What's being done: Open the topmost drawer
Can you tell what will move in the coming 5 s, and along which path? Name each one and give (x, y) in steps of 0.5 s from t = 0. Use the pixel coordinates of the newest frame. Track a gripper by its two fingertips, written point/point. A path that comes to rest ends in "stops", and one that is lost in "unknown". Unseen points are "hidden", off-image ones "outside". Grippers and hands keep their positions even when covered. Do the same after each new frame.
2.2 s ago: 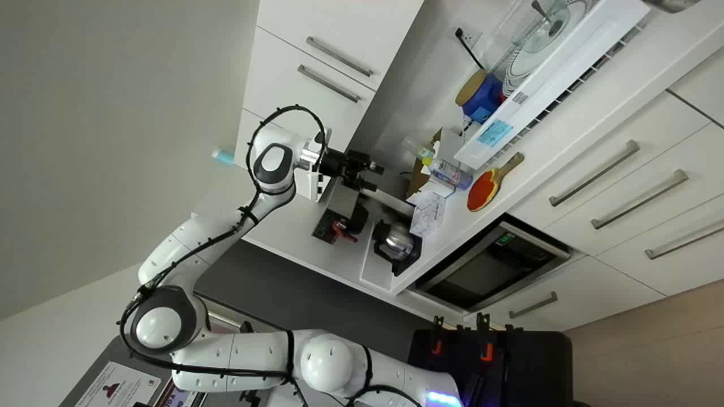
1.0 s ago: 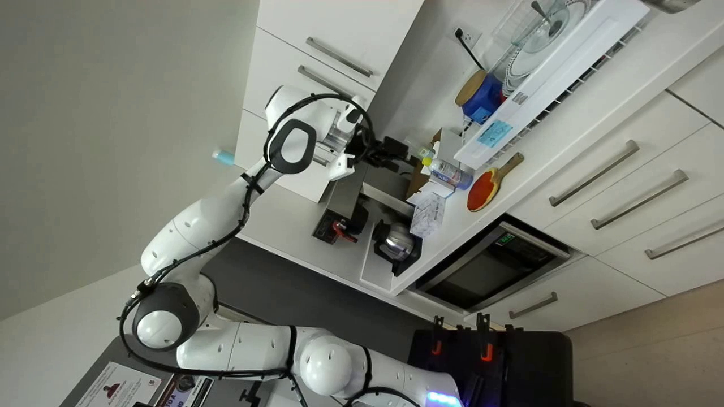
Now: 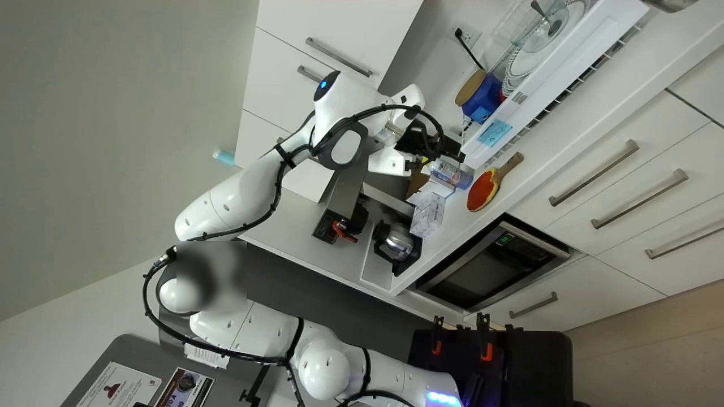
gripper: (463, 157)/(437, 157) (503, 168)/(473, 154) (555, 192)/(522, 170) (560, 194)/(528, 171) (583, 201)/(549, 177) (585, 224)/(552, 201) (588, 228)/(555, 205) (592, 220)/(559, 199) (593, 208)/(564, 188) (604, 198)/(576, 180) (603, 191)/(577, 173)

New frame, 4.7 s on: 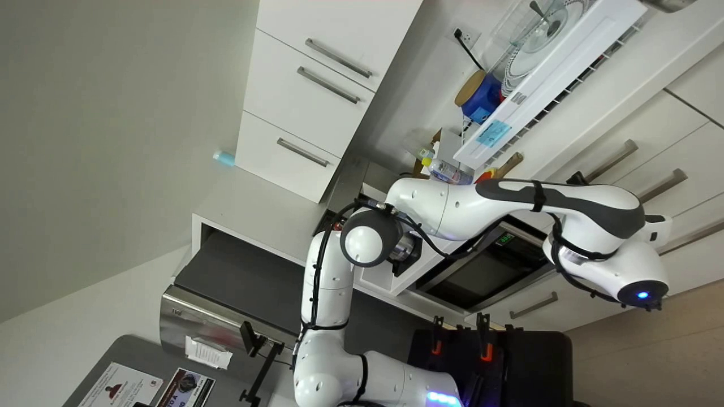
white drawer with metal handle: (597, 167) (597, 167) (597, 167) (597, 167) (598, 168) (604, 172) (612, 181) (617, 187) (622, 194) stops
gripper: (605, 196)/(577, 177) (602, 190)/(576, 172) (594, 184)/(578, 173) (588, 178)/(584, 176) (589, 180)/(585, 177) (597, 193)/(592, 190) (607, 212)/(603, 209) (622, 238)/(617, 234) (626, 247)/(621, 243) (642, 263)/(623, 248) (635, 288)/(604, 265)

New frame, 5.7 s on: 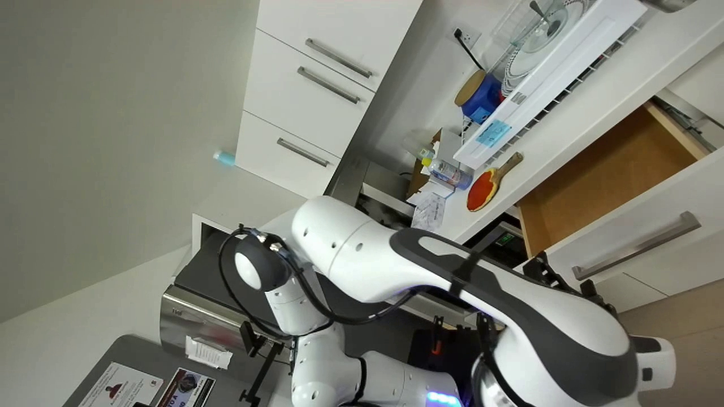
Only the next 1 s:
gripper: (587, 283)/(544, 258) (550, 266)/(505, 239) (521, 223)/(482, 206)

